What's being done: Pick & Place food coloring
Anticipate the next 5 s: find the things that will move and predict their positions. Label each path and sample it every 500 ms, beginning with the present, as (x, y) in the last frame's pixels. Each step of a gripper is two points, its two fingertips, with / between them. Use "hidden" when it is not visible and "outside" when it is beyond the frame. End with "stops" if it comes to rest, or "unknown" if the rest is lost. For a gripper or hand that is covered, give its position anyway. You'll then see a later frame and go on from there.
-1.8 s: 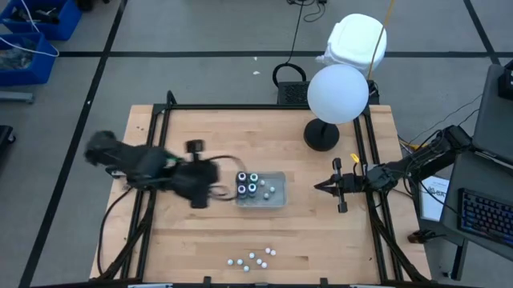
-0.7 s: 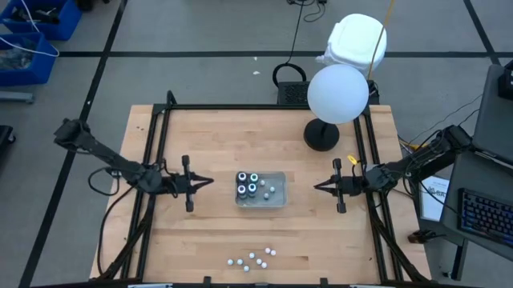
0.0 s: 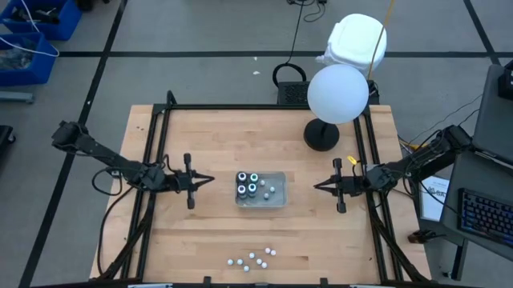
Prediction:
robot's left gripper: (216, 179)/(216, 180) (216, 182)/(216, 182) (211, 183)/(211, 183) (206, 180)/(206, 181) stops
robot's right gripper: (314, 186)/(314, 186) (313, 187)/(313, 187) (312, 187)/(312, 187) (312, 187)/(312, 187) (312, 187)/(312, 187) (310, 187)/(310, 187) (285, 213)/(285, 213) (275, 240)/(275, 240) (274, 252)/(273, 252) (273, 259)/(271, 249) (274, 259)/(273, 249)

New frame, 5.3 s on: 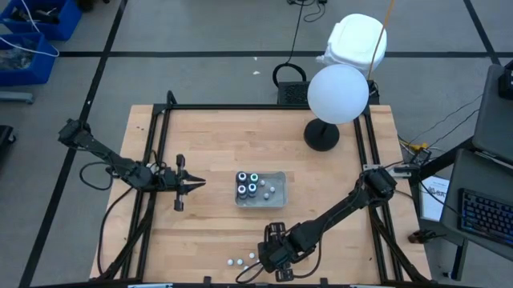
small red food coloring bottle with white cap: hidden hidden hidden hidden hidden hidden (293, 206) (292, 210) (290, 214) (285, 207) (278, 198)
robot's right gripper: (274, 260)/(273, 250) (275, 259)/(274, 250) (276, 260)/(275, 251) (276, 258)/(276, 255) (277, 251)/(276, 248) (279, 240)/(278, 236) (291, 209)/(291, 206) (289, 211)/(288, 208) (287, 214)/(287, 210) (288, 214)/(286, 211) (276, 189)/(275, 186)

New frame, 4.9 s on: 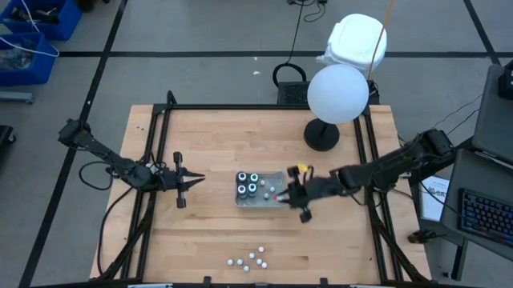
small red food coloring bottle with white cap: (278, 198) hidden hidden hidden hidden hidden hidden hidden (270, 183) stops
robot's right gripper: (277, 199)/(277, 195) (274, 174)/(273, 171) (273, 184)/(272, 182) (273, 181)/(272, 178) (273, 183)/(273, 180) (273, 183)/(273, 180) (271, 185)/(270, 180) (276, 176)/(275, 171) (298, 190)/(298, 189) (305, 186)/(305, 186) (311, 196)/(311, 196)

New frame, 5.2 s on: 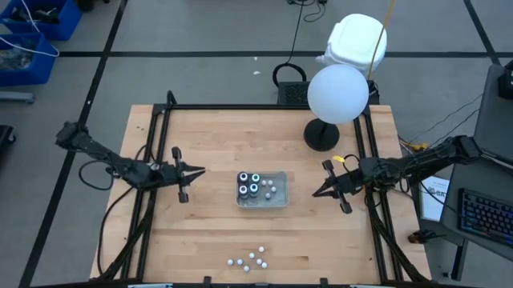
robot's left gripper: (206, 169)/(206, 171) (208, 170)/(208, 172) (217, 184)/(217, 186) (239, 224)/(239, 226) (248, 259)/(248, 261) (236, 258)/(235, 268) (236, 260)/(234, 275) (235, 260)/(233, 275) (233, 259)/(231, 273) (235, 258)/(231, 271) (231, 257)/(226, 270)

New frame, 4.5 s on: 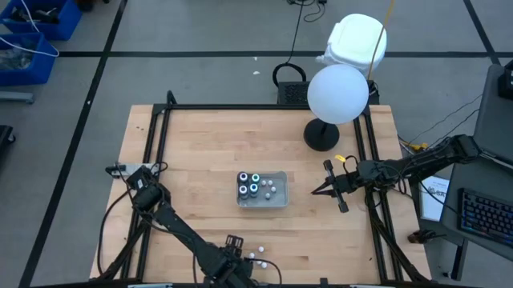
robot's left gripper: (235, 258)/(231, 271) (231, 257)/(226, 270) (232, 258)/(227, 272) (232, 260)/(230, 267) (231, 261)/(229, 266) (228, 241)/(227, 246) (226, 210)/(226, 215) (239, 191)/(239, 196) (245, 190)/(245, 194) (259, 191)/(259, 195) (276, 179)/(276, 184)

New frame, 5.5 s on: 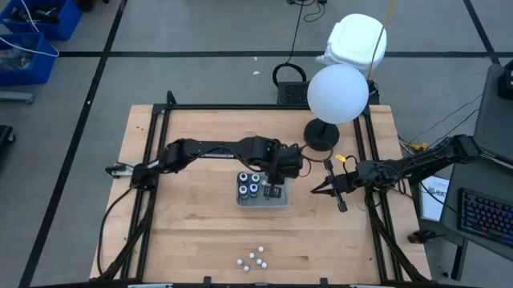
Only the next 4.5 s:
robot's left gripper: (284, 173)/(283, 178) (284, 172)/(283, 176) (284, 169)/(283, 173) (280, 178)/(279, 182) (281, 179)/(279, 183) (281, 179)/(280, 182) (280, 178)/(279, 181) (279, 178)/(278, 182) (285, 169)/(282, 179) (257, 175)/(255, 180)

